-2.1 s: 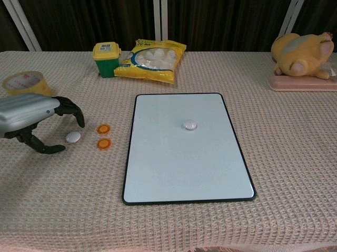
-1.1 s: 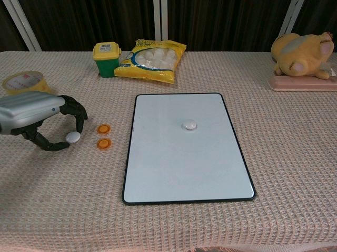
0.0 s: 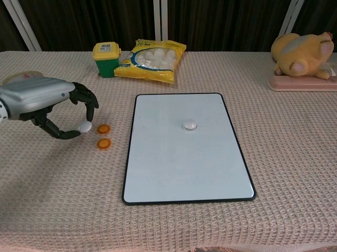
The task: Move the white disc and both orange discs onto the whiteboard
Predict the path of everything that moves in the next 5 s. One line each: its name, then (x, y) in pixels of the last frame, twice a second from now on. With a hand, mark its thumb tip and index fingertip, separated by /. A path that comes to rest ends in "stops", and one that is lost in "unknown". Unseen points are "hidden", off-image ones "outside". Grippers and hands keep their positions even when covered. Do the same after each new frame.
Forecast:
white disc: (85, 127) (142, 119) (167, 125) (173, 125) (176, 124) (176, 124) (175, 125) stops
silver and black robot hand: (79, 133)/(89, 120) (137, 125)/(147, 113) (163, 131)/(172, 120) (170, 130)/(176, 119) (174, 129)/(180, 118) (173, 129)/(179, 118) (172, 131)/(178, 120) (173, 131)/(183, 119) (170, 133)/(181, 109) (114, 124)/(131, 95) (88, 132)/(103, 107)

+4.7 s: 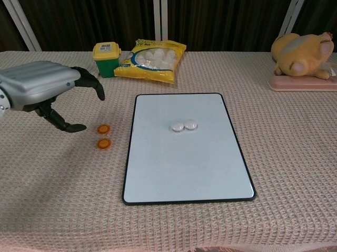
orange disc: (104, 129) (104, 129) (104, 129) (105, 128) (106, 127) (130, 125) (178, 137) (194, 138) (199, 137) (199, 140) (199, 140)
silver and black robot hand: (85, 128)/(102, 99) (89, 134)/(103, 113) (97, 135)/(110, 117) (101, 134)/(110, 121) (102, 133)/(110, 121) (125, 132)/(135, 119) (172, 143)/(183, 130) (188, 144)/(199, 132) (193, 142)/(206, 129) (184, 139)/(201, 123) (143, 142)/(158, 126)

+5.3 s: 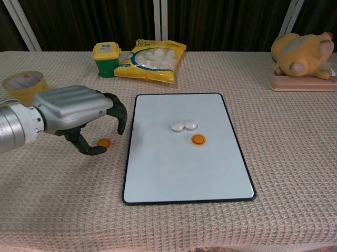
orange disc: (104, 144) (104, 144) (104, 144) (104, 144) (117, 139) (151, 139) (177, 141) (183, 141) stops
silver and black robot hand: (105, 150)/(120, 133) (100, 150)/(116, 132) (98, 151)/(111, 136) (99, 151)/(108, 137) (112, 146)/(121, 133) (146, 146)/(155, 132) (171, 148)/(180, 135) (178, 147)/(187, 134) (179, 146)/(188, 134) (180, 146)/(188, 134) (179, 147)/(194, 132)

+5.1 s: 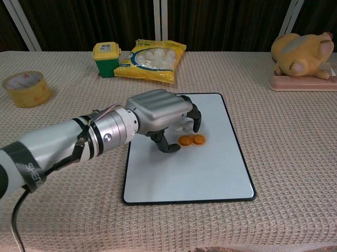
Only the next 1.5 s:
silver and black robot hand: (179, 147)/(195, 131) (154, 129)/(173, 105) (115, 106)/(134, 77) outside

